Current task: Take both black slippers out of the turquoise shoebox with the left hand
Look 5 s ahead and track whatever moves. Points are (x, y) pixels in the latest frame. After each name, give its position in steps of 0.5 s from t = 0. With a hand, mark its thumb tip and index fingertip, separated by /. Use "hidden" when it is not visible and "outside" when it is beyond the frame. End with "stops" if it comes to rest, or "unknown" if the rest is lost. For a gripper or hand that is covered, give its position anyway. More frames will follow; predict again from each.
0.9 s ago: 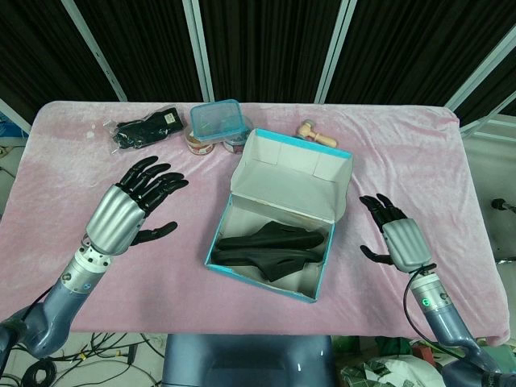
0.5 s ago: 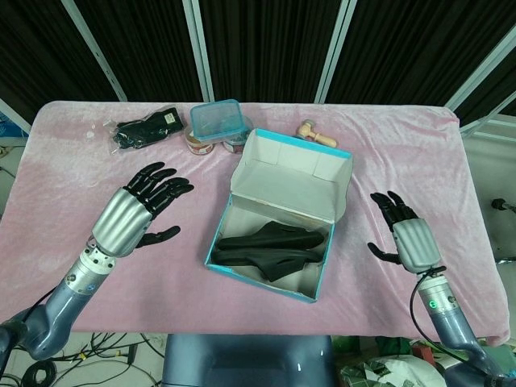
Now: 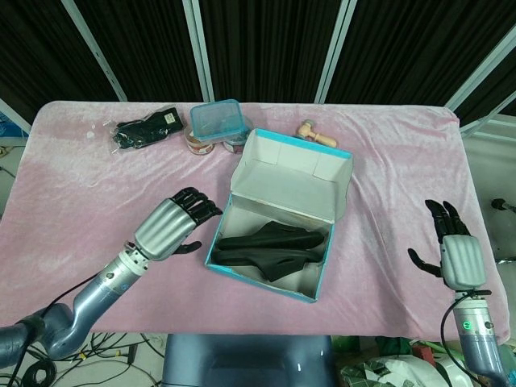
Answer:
black slipper: (272, 238) (272, 238) (272, 238) (272, 238) (271, 238) (271, 235) (270, 225) (231, 200) (169, 182) (162, 190) (159, 193)
left robot hand: (201, 244)/(222, 212) (246, 248)/(270, 219) (258, 244)/(281, 214) (263, 244)/(285, 213) (266, 244)/(286, 215) (267, 241)/(286, 217) (260, 232)/(280, 210) (215, 211)/(230, 185) (173, 194)/(179, 165) (203, 215)/(210, 170) (242, 242)/(257, 200)
right robot hand: (409, 250)/(427, 201) (420, 264)/(440, 217) (425, 268)/(447, 223) (427, 272)/(450, 226) (429, 274)/(453, 228) (430, 275)/(456, 229) (429, 273)/(454, 228) (425, 270)/(448, 225) (420, 269)/(442, 224) (422, 270)/(444, 225) (425, 273)/(448, 227)

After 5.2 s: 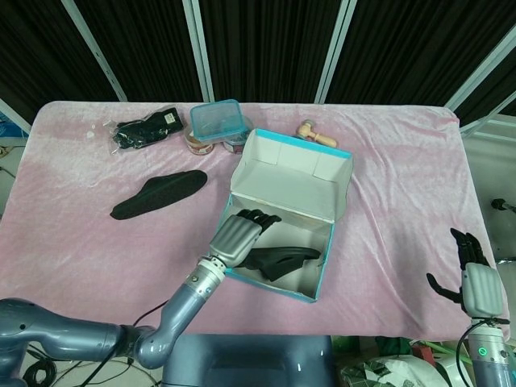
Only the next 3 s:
black slipper: (268, 260) (270, 258) (269, 247) (254, 230) (217, 219) (169, 214) (169, 211)
left robot hand: (260, 254)/(281, 219) (278, 258)/(294, 235) (277, 251)/(290, 230) (254, 239)/(266, 210) (212, 236)/(220, 198) (165, 228)/(167, 191) (152, 221)/(145, 163)
right robot hand: (427, 274)/(451, 229) (431, 276)/(456, 231) (431, 276)/(457, 231) (427, 274)/(451, 228) (423, 271)/(445, 225) (420, 269)/(441, 224) (424, 269)/(445, 223)

